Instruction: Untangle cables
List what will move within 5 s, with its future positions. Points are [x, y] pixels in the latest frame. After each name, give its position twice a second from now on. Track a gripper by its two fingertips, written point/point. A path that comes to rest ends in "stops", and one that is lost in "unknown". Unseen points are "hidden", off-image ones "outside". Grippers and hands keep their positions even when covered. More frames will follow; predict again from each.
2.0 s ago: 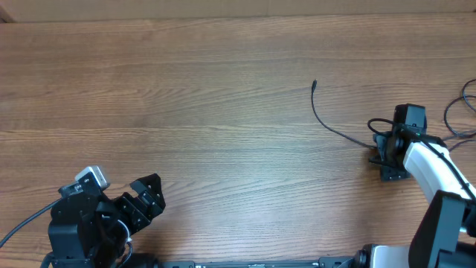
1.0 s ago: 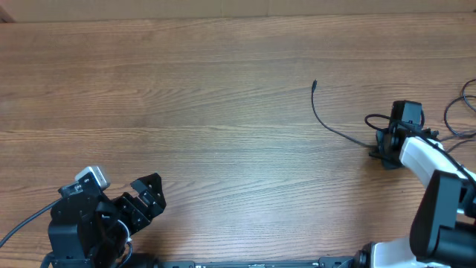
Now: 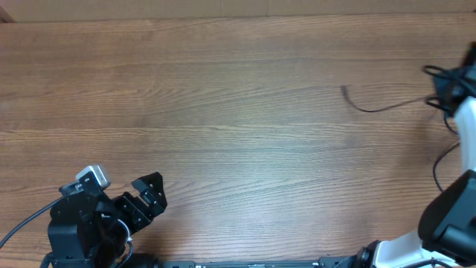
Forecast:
thin black cable: [434, 124] [451, 160] [457, 176] [457, 183] stops
robot's left gripper: [126, 198]/[159, 176] [139, 189]/[169, 171] [145, 189]/[176, 174] [149, 165]/[181, 160] [146, 158]/[180, 155] [139, 159]/[171, 154] [109, 173]/[141, 158] [101, 188]/[132, 174] [86, 173]/[130, 155] [89, 173]/[125, 151] [73, 184]/[110, 155]
robot's right gripper: [454, 91]/[454, 91] outside outside outside [470, 36]/outside [386, 112]/[434, 110] [399, 145]/[453, 156] [414, 162]/[463, 183] [415, 159]/[463, 182] [413, 163]/[462, 187] [413, 163]/[462, 187]

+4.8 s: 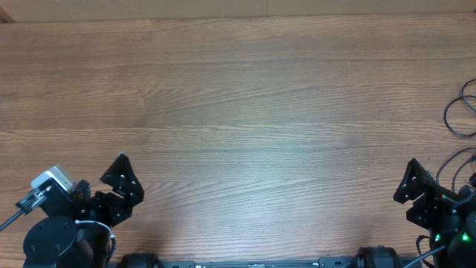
robot's left gripper: [88, 182]/[124, 157] [53, 178]/[87, 147] [57, 167]/[85, 148] [68, 162]/[95, 145] [84, 162]/[111, 145] [96, 172]/[128, 152] stops
robot's right gripper: [413, 163]/[462, 187] [413, 163]/[462, 187] [413, 163]/[462, 187] [413, 164]/[462, 187] [413, 164]/[462, 187] [413, 163]/[462, 187] [413, 163]/[462, 187] [413, 163]/[462, 187] [413, 164]/[462, 187] [400, 138]/[442, 150] [379, 137]/[422, 140]

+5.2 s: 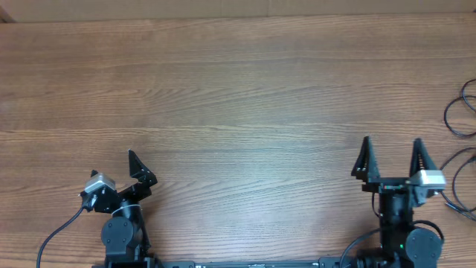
robot's left gripper: [96, 171]/[130, 152] [96, 171]/[130, 152] [96, 171]/[130, 152] [96, 171]/[130, 152] [96, 171]/[130, 152] [96, 171]/[130, 152] [96, 171]/[130, 152] [99, 166]/[140, 155] [116, 158]/[158, 158] [114, 158]/[156, 157] [106, 162]/[148, 155]
robot's right gripper: [368, 138]/[414, 139] [357, 142]/[402, 141] [347, 148]/[390, 146] [343, 150]/[384, 148] stops

